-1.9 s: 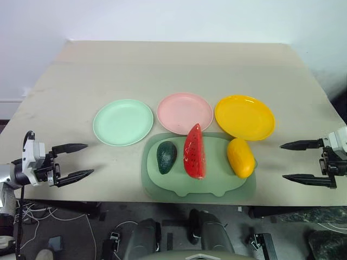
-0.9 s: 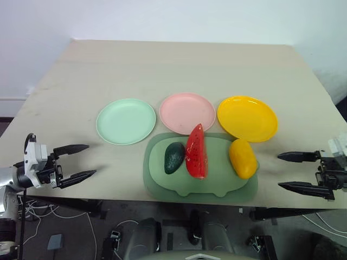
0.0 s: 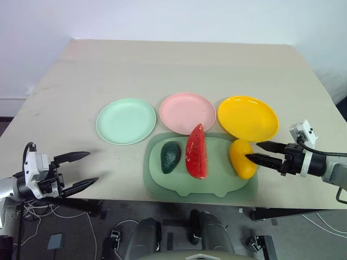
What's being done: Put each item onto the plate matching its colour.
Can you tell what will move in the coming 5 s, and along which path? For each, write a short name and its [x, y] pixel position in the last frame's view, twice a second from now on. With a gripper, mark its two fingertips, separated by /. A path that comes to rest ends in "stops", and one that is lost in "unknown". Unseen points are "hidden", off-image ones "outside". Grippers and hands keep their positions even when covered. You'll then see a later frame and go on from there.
yellow mango: [242, 158] [241, 158] [242, 158] [244, 141] [247, 115] [242, 116] stops
left gripper: [91, 153]/[99, 178] [96, 153]/[104, 177] [97, 151]/[107, 174] [97, 148]/[107, 170] [98, 145]/[109, 166] [97, 147]/[109, 167] [96, 142]/[107, 165] [101, 140]/[111, 165] [104, 139]/[114, 163] [106, 138]/[116, 162] [107, 137]/[118, 161]
right gripper: [256, 144]/[245, 155] [245, 150]/[232, 160] [243, 151]/[229, 162] [246, 136]/[230, 146] [249, 111]/[233, 116] [250, 103]/[234, 110] [227, 113]/[213, 125] [214, 122]/[199, 132] [205, 130]/[191, 139] [203, 138]/[190, 147] [200, 146]/[189, 155]

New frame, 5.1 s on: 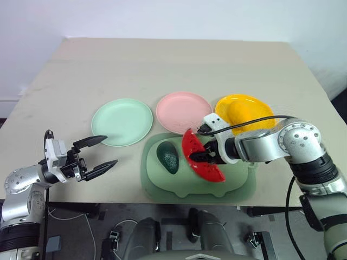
red watermelon slice: [201, 158] [208, 116] [195, 107] [193, 103] [191, 103] [194, 103] stops
dark green avocado: [168, 158] [168, 158] [168, 158] [168, 158] [168, 158] [171, 157] [171, 157] [171, 157] [172, 157] [172, 158] [181, 162]
left gripper: [107, 136]/[118, 160] [109, 135]/[119, 159] [109, 137]/[119, 160] [108, 138]/[118, 161] [111, 137]/[119, 161] [127, 123]/[131, 150] [162, 128]/[157, 154] [178, 135]/[168, 160] [182, 140]/[171, 164] [181, 146]/[169, 169] [182, 153]/[173, 170]
right gripper: [200, 147]/[189, 157] [209, 109]/[197, 117] [196, 101]/[186, 106] [214, 86]/[198, 95] [259, 115]/[246, 133] [265, 128]/[254, 149] [259, 139]/[250, 161] [255, 151]/[246, 175] [256, 152]/[245, 176] [258, 153]/[246, 176] [255, 152]/[243, 173]

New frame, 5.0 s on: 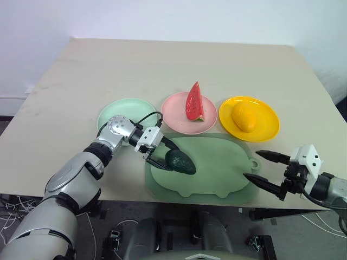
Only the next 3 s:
dark green avocado: [181, 162] [169, 132] [144, 123] [129, 124] [125, 125] stops
left gripper: [182, 153]/[173, 170] [166, 122]/[162, 143] [139, 113]/[140, 133] [122, 112]/[127, 132] [103, 120]/[111, 139] [79, 134]/[89, 154] [67, 141]/[80, 162]
right gripper: [255, 152]/[243, 173] [252, 151]/[240, 172] [251, 148]/[239, 169] [250, 144]/[237, 164] [263, 144]/[249, 162] [285, 144]/[270, 162] [298, 144]/[282, 161]

